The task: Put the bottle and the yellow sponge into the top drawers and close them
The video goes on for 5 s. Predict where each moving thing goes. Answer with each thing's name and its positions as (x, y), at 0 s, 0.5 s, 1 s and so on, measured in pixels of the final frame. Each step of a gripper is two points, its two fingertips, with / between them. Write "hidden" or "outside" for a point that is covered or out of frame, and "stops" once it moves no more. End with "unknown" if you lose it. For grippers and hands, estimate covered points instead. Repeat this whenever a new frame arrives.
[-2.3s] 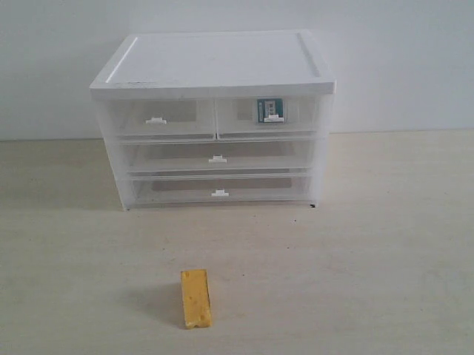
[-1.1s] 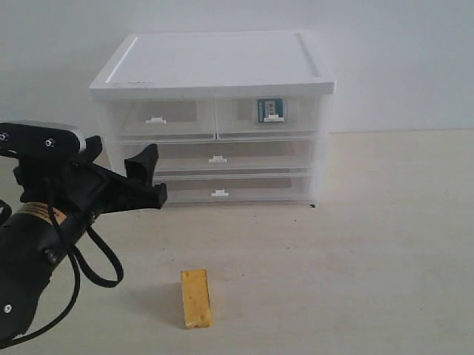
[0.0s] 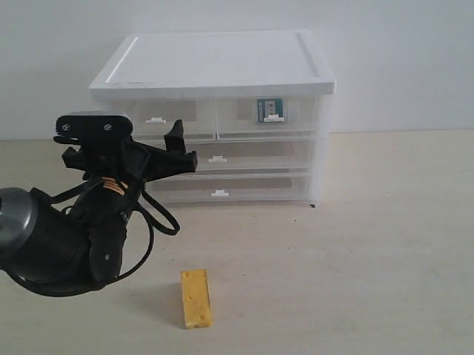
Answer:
small clear plastic drawer: (162, 112) (162, 112) (162, 112) (160, 114) (152, 125) (144, 135) (139, 143) (139, 148) (140, 154) stops
robot's left gripper: (123, 123)/(180, 125) (123, 116)/(177, 117) (122, 109)/(172, 109) (145, 111)/(166, 113) (136, 127)/(158, 129) (124, 147)/(148, 149) (121, 159)/(146, 160) (118, 159)/(157, 162) (110, 193)/(168, 202) (124, 227)/(155, 240) (210, 322)/(212, 328)

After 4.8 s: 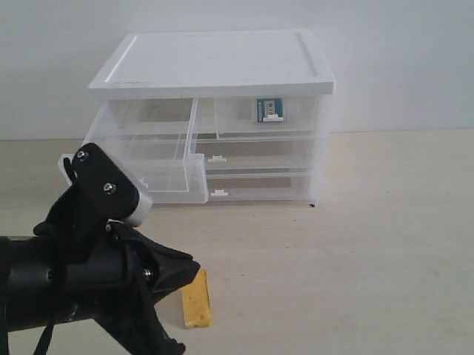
yellow wedge-shaped sponge: (196, 298) (196, 298) (196, 298) (196, 298) (196, 298) (196, 298) (193, 297) (189, 295) (191, 294) (208, 302) (249, 295)
robot's left gripper: (190, 265)/(193, 268) outside (158, 296)/outside (162, 277)/(232, 309) (167, 268)/(238, 286) (158, 276)/(227, 292) (156, 278)/(212, 290) (167, 281)/(202, 288) (168, 275)/(211, 285) (189, 279)/(214, 287) (254, 269)/(276, 292)

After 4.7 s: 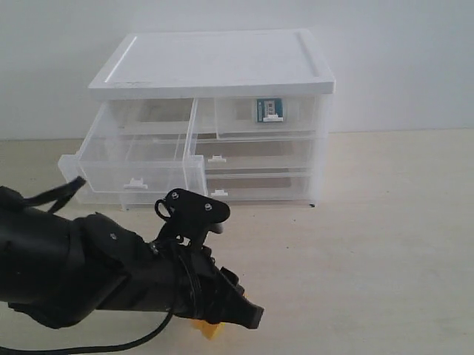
yellow wedge-shaped sponge: (217, 307) (271, 287) (226, 203) (139, 131) (126, 129) (149, 128) (151, 133) (154, 138) stops
robot's left gripper: (217, 284)/(241, 296) (277, 258)/(296, 290) (246, 179)/(254, 215) (139, 102)/(141, 132) (140, 113)/(141, 137) (162, 114)/(163, 136) (164, 116)/(167, 137) (160, 101)/(165, 140) (120, 30)/(133, 67) (87, 130)/(88, 133) (102, 206)/(103, 208)

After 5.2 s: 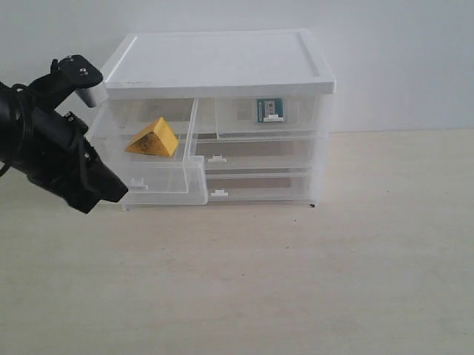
yellow wedge-shaped sponge: (154, 139) (156, 125) (163, 109) (167, 100) stops
small clear plastic drawer: (140, 154) (144, 140) (156, 122) (162, 112) stops
robot's left gripper: (119, 191)/(120, 193) (131, 158)/(133, 160) (129, 131)/(132, 132) (136, 121)/(138, 122) (142, 115)/(145, 116) (73, 108)/(76, 109) (8, 155)/(11, 156) outside outside outside outside

